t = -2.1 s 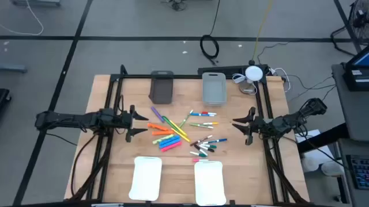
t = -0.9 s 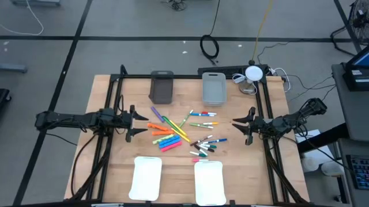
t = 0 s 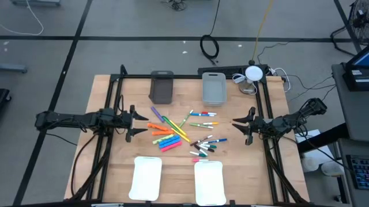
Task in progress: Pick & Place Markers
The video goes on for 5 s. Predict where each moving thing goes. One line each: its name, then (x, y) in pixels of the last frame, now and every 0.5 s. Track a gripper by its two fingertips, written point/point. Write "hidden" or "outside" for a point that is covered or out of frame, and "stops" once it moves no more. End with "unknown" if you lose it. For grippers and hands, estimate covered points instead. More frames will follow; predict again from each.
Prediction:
robot's right gripper: (233, 124)/(234, 121) (233, 124)/(234, 121) (233, 124)/(234, 121) (233, 124)/(234, 121) (233, 124)/(234, 121) (233, 124)/(234, 121) (233, 124)/(234, 120) (233, 128)/(233, 125) (228, 127)/(229, 120) (222, 134)/(223, 127) (221, 142)/(221, 134)

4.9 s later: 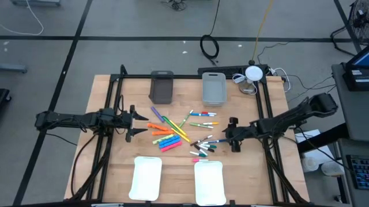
white marker with dark blue cap: (217, 141) (216, 141) (214, 142) (213, 140) (210, 136) (206, 120) (209, 96) (214, 87) (211, 93) stops
robot's right gripper: (221, 140)/(221, 132) (221, 142)/(220, 135) (222, 143)/(222, 140) (220, 140)/(220, 139) (218, 136)/(218, 135) (213, 124)/(213, 123) (216, 96)/(216, 96) (221, 90)/(222, 89) (218, 90)/(220, 88) (208, 99)/(209, 96) (205, 117)/(206, 111)

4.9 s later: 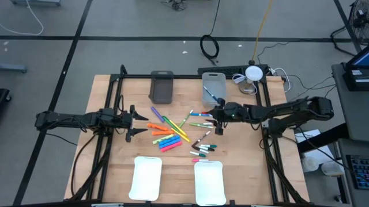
white marker with light blue cap: (202, 114) (202, 115) (202, 116) (202, 118) (202, 118) (201, 118) (204, 101) (213, 85) (212, 85) (213, 88) (216, 88)
robot's right gripper: (205, 117)/(206, 111) (206, 118)/(207, 113) (206, 119)/(207, 114) (208, 119)/(208, 118) (207, 118)/(207, 118) (206, 118)/(206, 117) (210, 103)/(210, 102) (217, 88)/(218, 87) stops

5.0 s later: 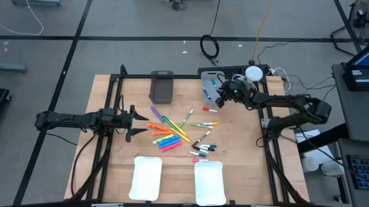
robot's right gripper: (216, 89)/(218, 87) (201, 108)/(202, 103) (198, 119)/(199, 112) (197, 125)/(198, 119) (200, 130)/(201, 124) (205, 131)/(206, 125) (204, 130)/(205, 125) (203, 130)/(204, 125) stops

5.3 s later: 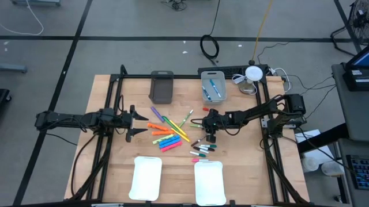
white marker with light green cap: (201, 126) (201, 126) (201, 126) (202, 126) (202, 126) (203, 124) (203, 124) (203, 124) (201, 121) (208, 101) (214, 91)
robot's right gripper: (203, 127)/(203, 124) (203, 126)/(203, 125) (203, 126)/(203, 125) (203, 126)/(203, 125) (202, 126)/(203, 125) (202, 124)/(202, 123) (202, 124)/(202, 123) (202, 123)/(202, 122) (199, 121)/(200, 120) (208, 100)/(209, 98) (218, 84)/(219, 83)

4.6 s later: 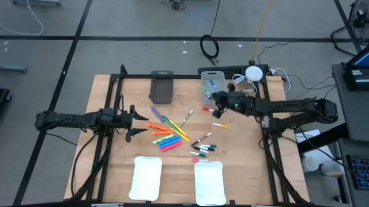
white marker with light green cap: (209, 96) (215, 90) (218, 86) (216, 82) (215, 81) (215, 82) (212, 90) (210, 94) stops
robot's right gripper: (211, 94)/(212, 93) (218, 85)/(219, 84) (219, 85)/(219, 85) (216, 82)/(216, 82) (216, 81)/(217, 81) (216, 82)/(217, 81) (216, 83)/(218, 81) (204, 97)/(204, 94) (203, 137)/(201, 132) (213, 143)/(213, 137) (213, 144)/(213, 138)

